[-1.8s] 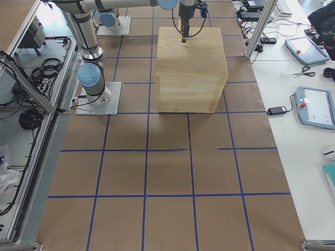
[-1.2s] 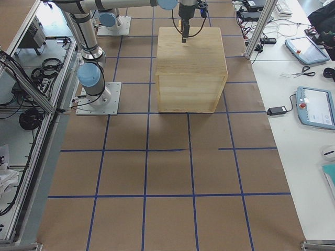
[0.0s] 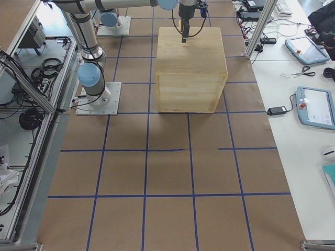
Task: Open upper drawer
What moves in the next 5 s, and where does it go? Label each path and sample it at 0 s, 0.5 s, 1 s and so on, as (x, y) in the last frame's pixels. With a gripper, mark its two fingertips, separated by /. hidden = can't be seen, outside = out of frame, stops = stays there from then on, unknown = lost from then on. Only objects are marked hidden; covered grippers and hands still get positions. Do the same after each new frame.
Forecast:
right gripper: outside outside outside (195, 21)/(189, 19) (195, 25)/(190, 23) (194, 28)/(191, 26) (193, 30)/(191, 27) stops

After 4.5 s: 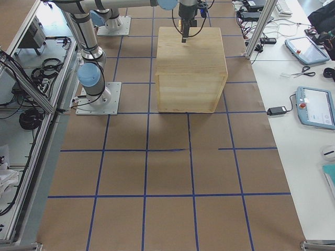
wooden upper drawer: hidden hidden hidden (190, 46) (190, 43) (190, 41) (190, 40) (190, 39) stops
right gripper: (192, 33)/(192, 29) (193, 32)/(192, 28) (194, 30)/(193, 27) (194, 28)/(194, 25) (195, 26)/(195, 22) (195, 24)/(195, 21) (195, 23)/(195, 20) (195, 22)/(195, 19) (195, 21)/(195, 18) (195, 21)/(194, 17) (194, 18)/(193, 15)

